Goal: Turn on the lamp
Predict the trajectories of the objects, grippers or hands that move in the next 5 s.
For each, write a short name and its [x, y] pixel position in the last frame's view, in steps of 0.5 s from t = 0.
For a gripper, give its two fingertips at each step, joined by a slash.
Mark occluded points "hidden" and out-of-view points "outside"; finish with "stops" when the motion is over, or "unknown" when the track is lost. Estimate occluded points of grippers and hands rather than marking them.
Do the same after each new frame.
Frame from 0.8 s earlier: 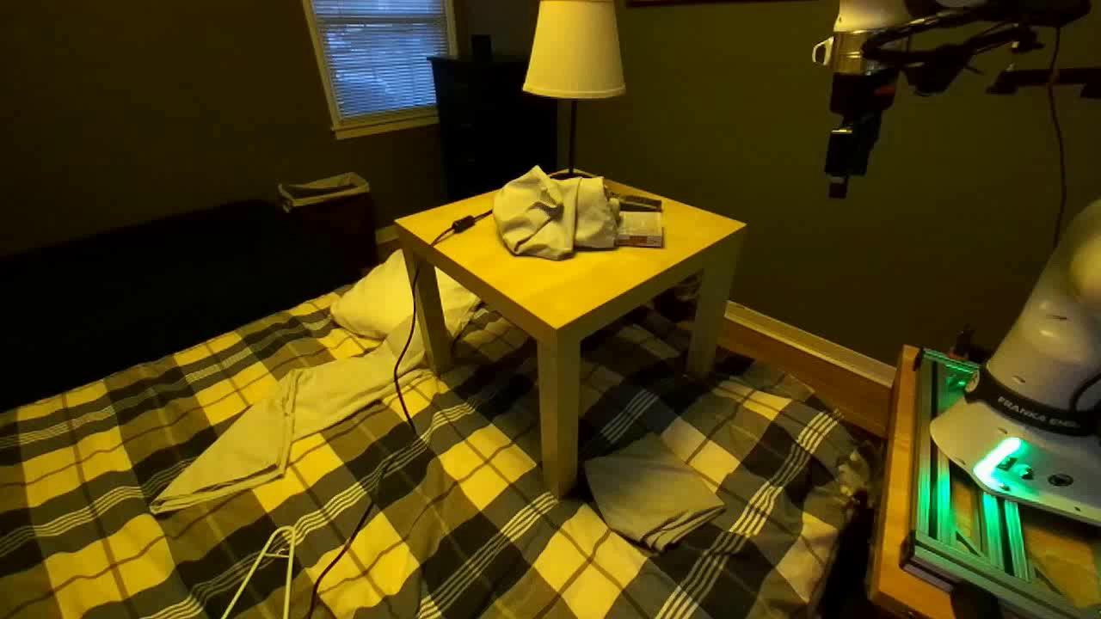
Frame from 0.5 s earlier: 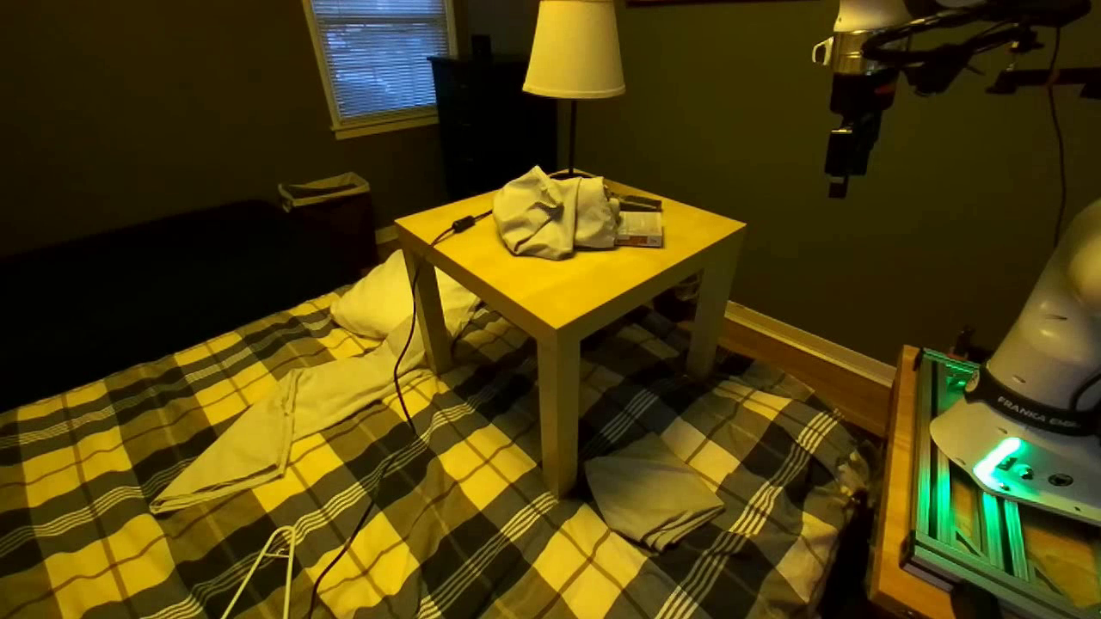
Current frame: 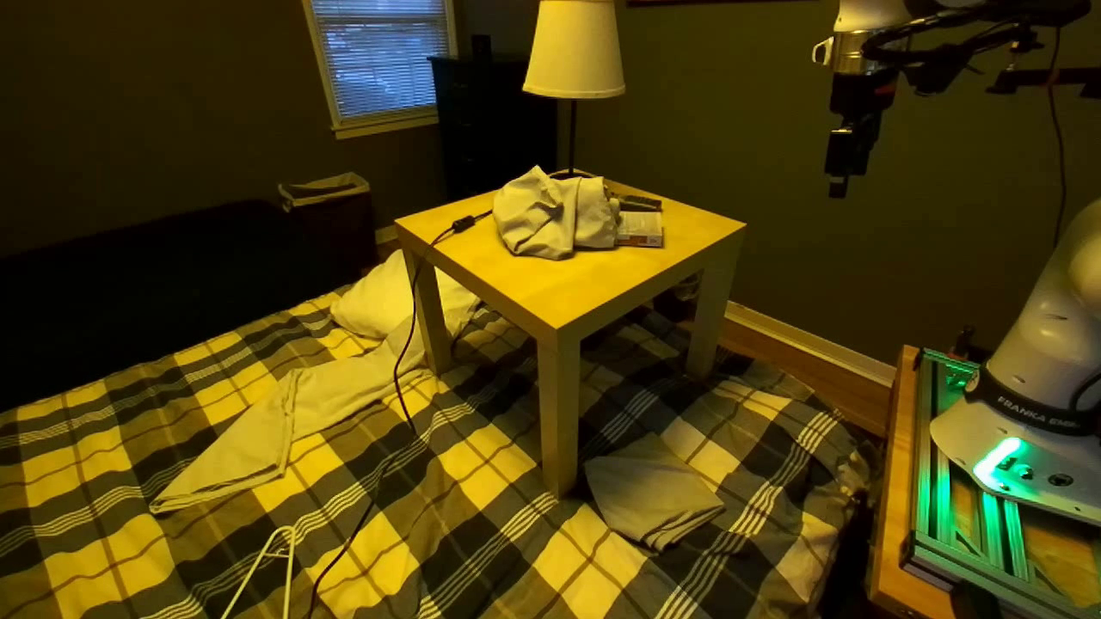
gripper: [857, 174]/[838, 196] [857, 174]/[838, 196] [799, 164]/[778, 180] [710, 157]/[687, 166] [663, 157]/[640, 166] [644, 157]/[620, 163] [640, 157]/[616, 163] [630, 154]/[607, 161] [603, 167]/[595, 171] [593, 169]/[592, 169] [586, 170]/[586, 170]

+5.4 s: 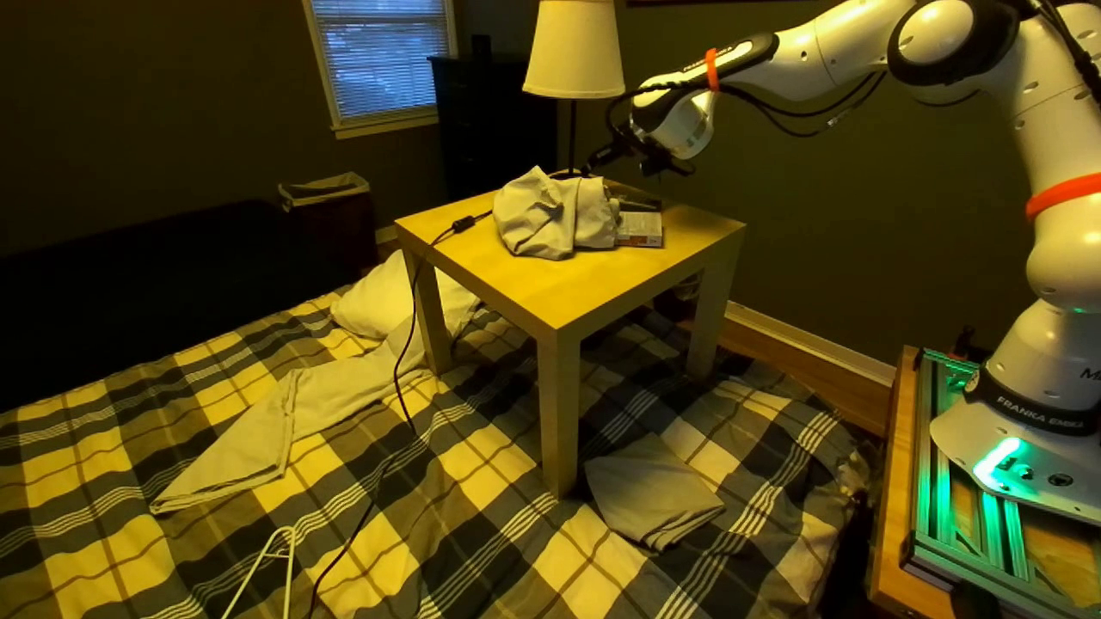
gripper: [583, 173]/[583, 173] [581, 173]/[581, 173] [582, 173]/[581, 173] [581, 173]/[581, 173] [581, 174]/[581, 174] [582, 176]/[582, 176] [582, 177]/[582, 177] [583, 176]/[583, 176] [587, 169]/[586, 169] [609, 163]/[603, 166] [647, 124]/[637, 124]

